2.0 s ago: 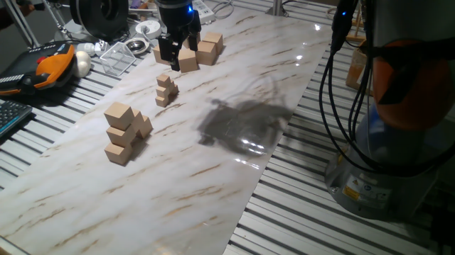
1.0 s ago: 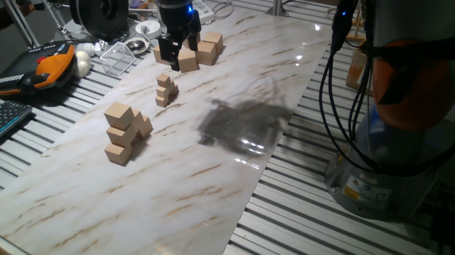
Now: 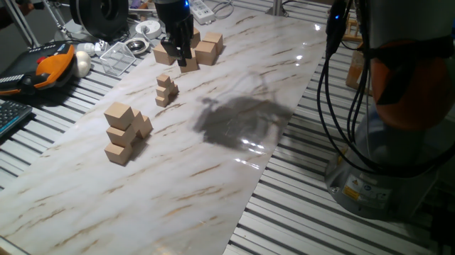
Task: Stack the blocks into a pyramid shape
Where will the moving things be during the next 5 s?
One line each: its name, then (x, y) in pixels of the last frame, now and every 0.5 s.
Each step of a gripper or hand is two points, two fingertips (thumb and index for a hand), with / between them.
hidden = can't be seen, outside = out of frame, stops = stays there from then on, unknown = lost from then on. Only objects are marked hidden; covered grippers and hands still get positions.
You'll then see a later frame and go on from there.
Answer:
human hand: (28, 10)/(33, 7) (28, 10)/(33, 7) (29, 10)/(34, 7) (30, 10)/(35, 7) (32, 10)/(37, 8) (33, 10)/(39, 7) (36, 8)/(43, 4) (40, 7)/(47, 3) (43, 6)/(51, 2) stops
gripper: (183, 64)/(188, 57) (185, 60)/(185, 60) (185, 61)/(185, 61) (186, 61)/(186, 61) (189, 65)/(189, 65) (190, 66)/(190, 66) (193, 62)/(193, 62) (202, 54)/(202, 54) (211, 50)/(211, 50) stops

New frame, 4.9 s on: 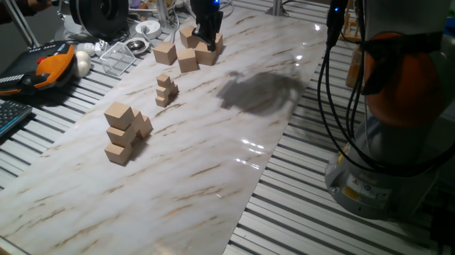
human hand: (43, 6)/(51, 2) outside outside outside outside (33, 8)/(38, 5) (35, 9)/(41, 6) (38, 10)/(44, 7) (39, 11)/(46, 8) (38, 11)/(45, 7) (37, 9)/(43, 5)
gripper: (211, 49)/(211, 49) (211, 50)/(211, 50) (211, 49)/(211, 49) (210, 45)/(210, 45) (213, 34)/(213, 34) (219, 30)/(219, 30) (224, 30)/(224, 30) (228, 30)/(228, 30) (229, 30)/(229, 30) (229, 28)/(229, 28) (228, 22)/(228, 22)

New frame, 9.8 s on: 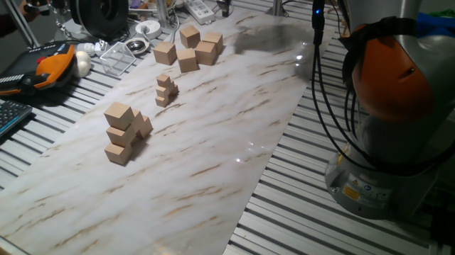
human hand: (33, 13)/(38, 9) (33, 13)/(38, 8) (34, 12)/(39, 7) (34, 12)/(40, 6) (38, 14)/(44, 9) (41, 16)/(48, 11) (41, 16)/(48, 12) (40, 17)/(47, 13) (39, 19)/(45, 16) stops

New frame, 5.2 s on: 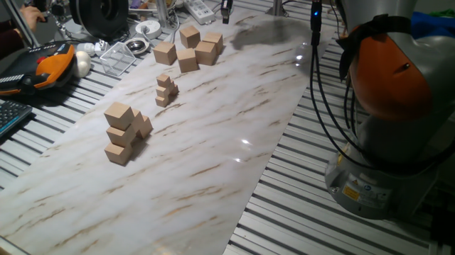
human hand: (38, 21)/(45, 19) (38, 21)/(45, 20) (32, 9)/(39, 5) (31, 7)/(38, 3) (30, 9)/(37, 6) (30, 11)/(36, 8) (29, 12)/(36, 10) (29, 12)/(35, 10) (27, 14)/(33, 11) (19, 19)/(24, 14) (14, 23)/(19, 16)
gripper: (224, 23)/(224, 23) (225, 24)/(225, 24) (225, 24)/(225, 24) (224, 24)/(224, 24) (221, 28)/(221, 28) (219, 32)/(219, 32) (219, 33)/(219, 33) (218, 35)/(218, 35) (217, 36)/(217, 36) (217, 39)/(217, 39) (216, 41)/(216, 41)

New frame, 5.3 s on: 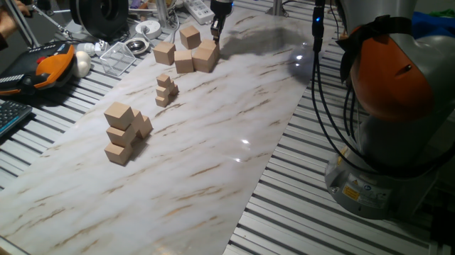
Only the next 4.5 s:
gripper: (215, 42)/(215, 42) (214, 46)/(214, 46) (214, 48)/(214, 48) (214, 48)/(214, 48) (213, 49)/(213, 49) (213, 48)/(213, 48) (214, 49)/(214, 49) (214, 49)/(214, 49) (215, 42)/(215, 42) (213, 29)/(213, 29)

